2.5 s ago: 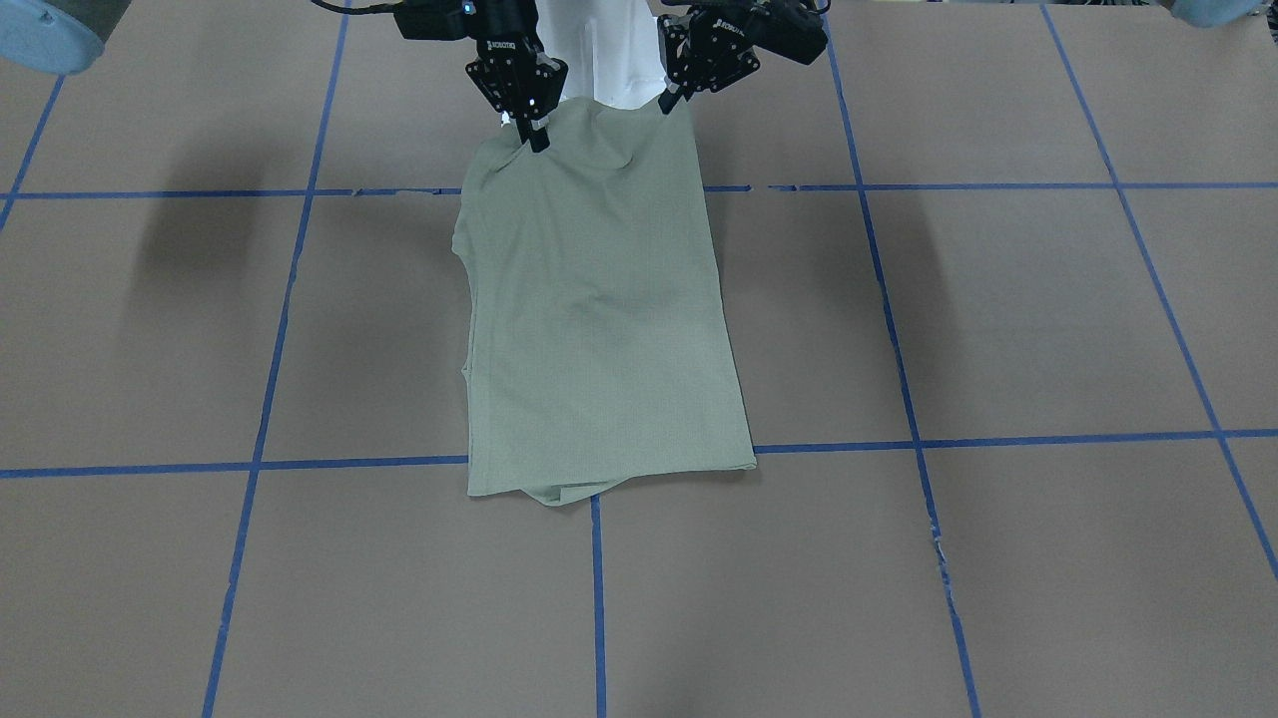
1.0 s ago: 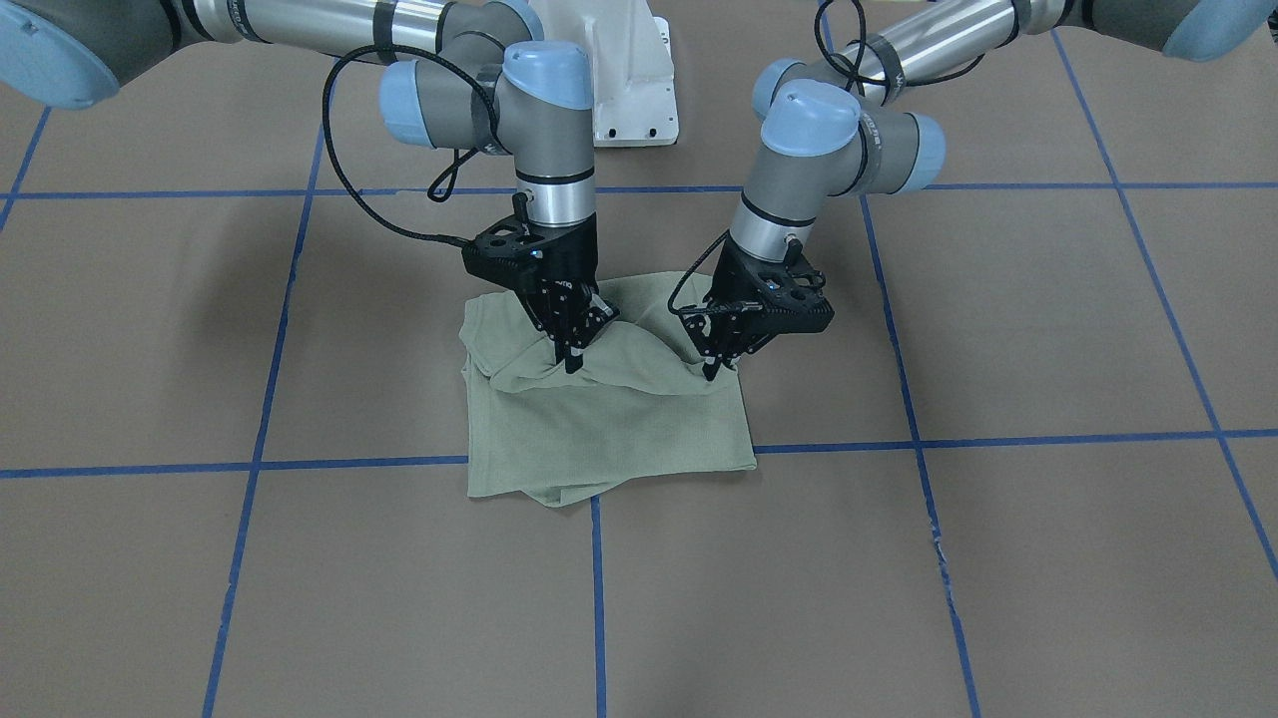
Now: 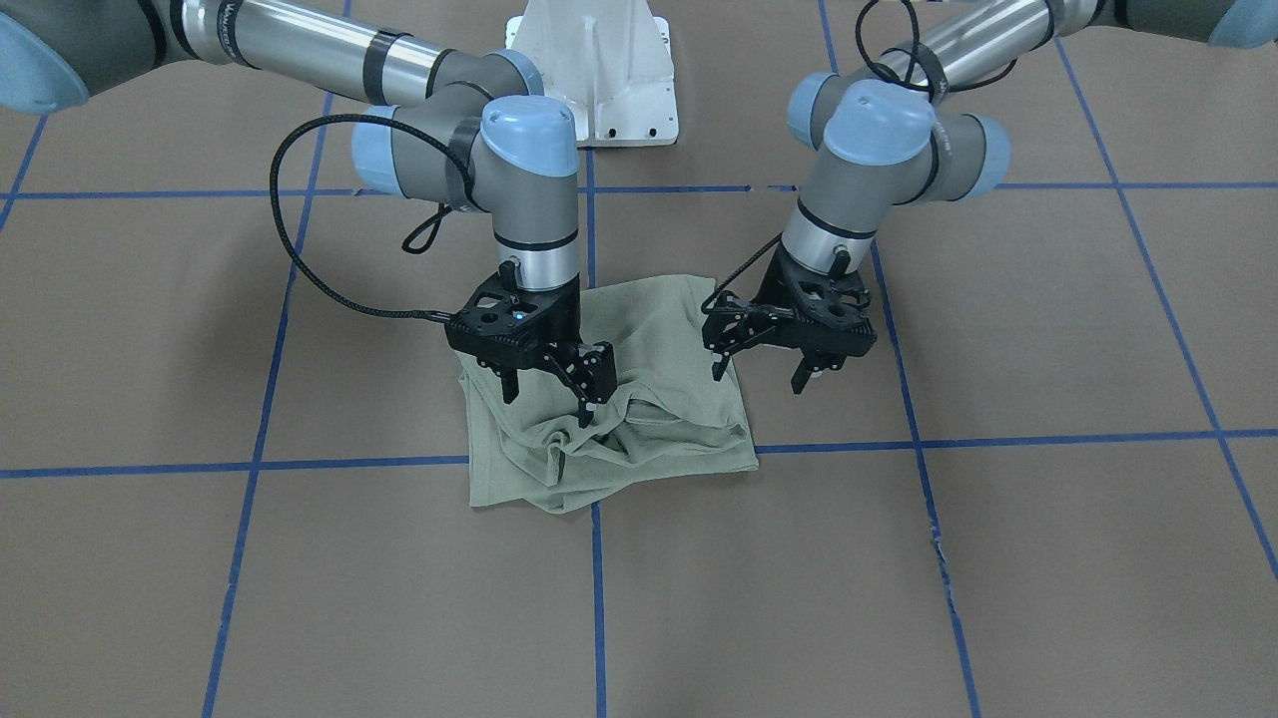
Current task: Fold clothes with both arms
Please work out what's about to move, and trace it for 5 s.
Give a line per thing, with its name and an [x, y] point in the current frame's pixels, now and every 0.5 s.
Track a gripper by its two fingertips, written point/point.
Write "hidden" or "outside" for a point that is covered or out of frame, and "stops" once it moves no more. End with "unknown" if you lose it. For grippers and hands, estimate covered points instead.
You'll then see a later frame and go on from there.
robot's left gripper: [790, 390]/[718, 378] [831, 397]/[756, 379] [833, 396]/[759, 379] [835, 395]/[762, 378] [835, 394]/[762, 379] [836, 394]/[763, 379] [836, 392]/[764, 379] [836, 392]/[763, 378] [838, 391]/[766, 378] [824, 387]/[753, 374] [785, 415]/[727, 412]
robot's right gripper: [584, 424]/[516, 402] [623, 368]/[552, 361] [618, 399]/[545, 392] [600, 436]/[532, 425] [595, 447]/[545, 434] [603, 455]/[557, 439] [586, 456]/[565, 449] [551, 476]/[549, 475] [502, 511]/[500, 510] [573, 501]/[522, 487] [591, 475]/[504, 466]

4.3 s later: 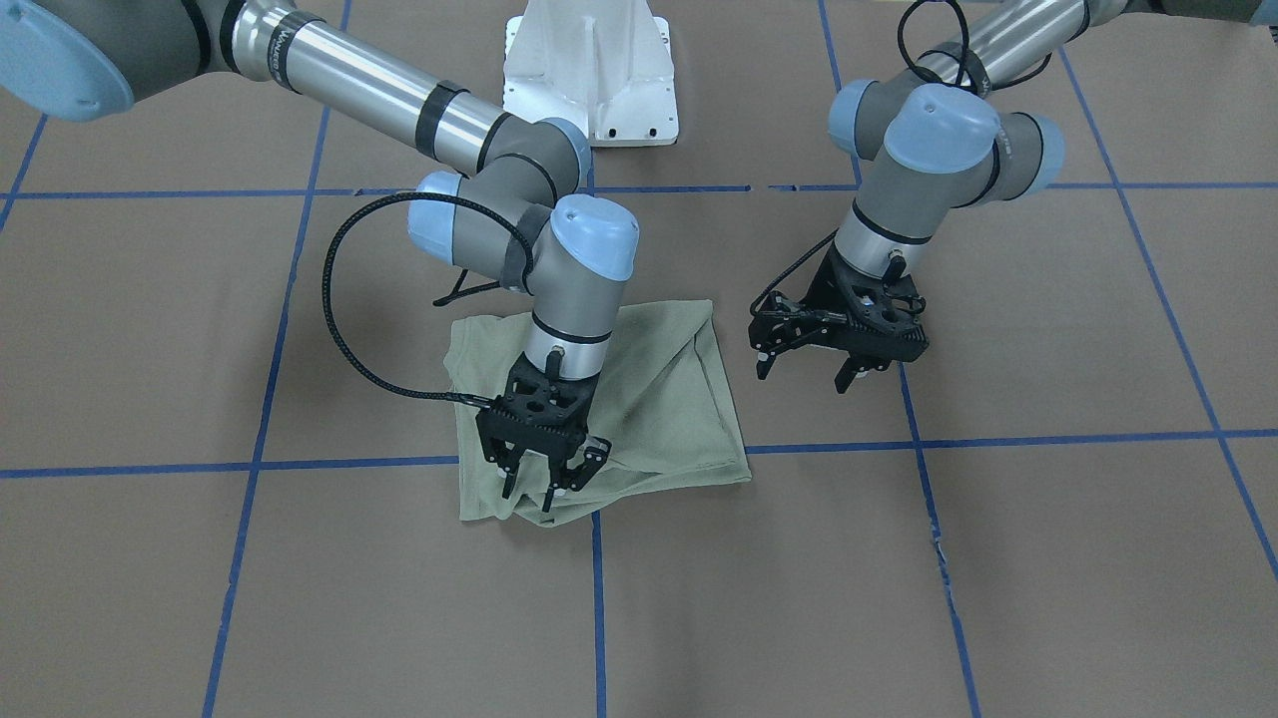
pale green shirt: [597, 409] [597, 409] [597, 409] [597, 409] [601, 411] [610, 415] [618, 419] stops
robot's left gripper: [834, 389]/[762, 376] [795, 401]/[731, 395] [771, 436]/[723, 436] [743, 439]/[699, 437] [725, 441]/[703, 440] [728, 447]/[727, 447] [762, 469]/[761, 469] [795, 461]/[764, 456] [911, 393]/[837, 375] [1121, 323]/[1035, 299] outside/[1249, 229]
robot's right gripper: [542, 508]/[511, 498] [603, 483]/[519, 469] [555, 459]/[467, 457] [539, 458]/[451, 457] [535, 459]/[448, 457] [536, 458]/[449, 456] [533, 460]/[446, 457] [526, 455]/[440, 455] [425, 456]/[330, 465] [63, 442]/outside outside

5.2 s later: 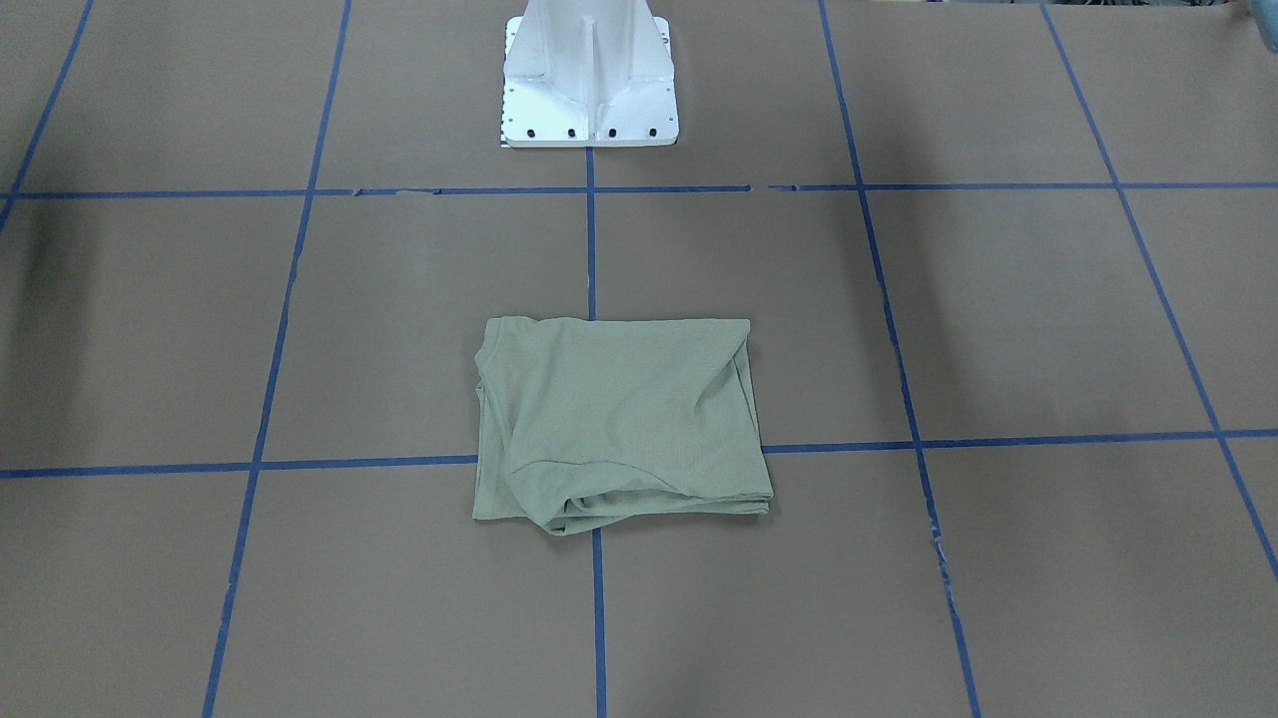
robot's left gripper: outside outside outside/[1276, 202] stops

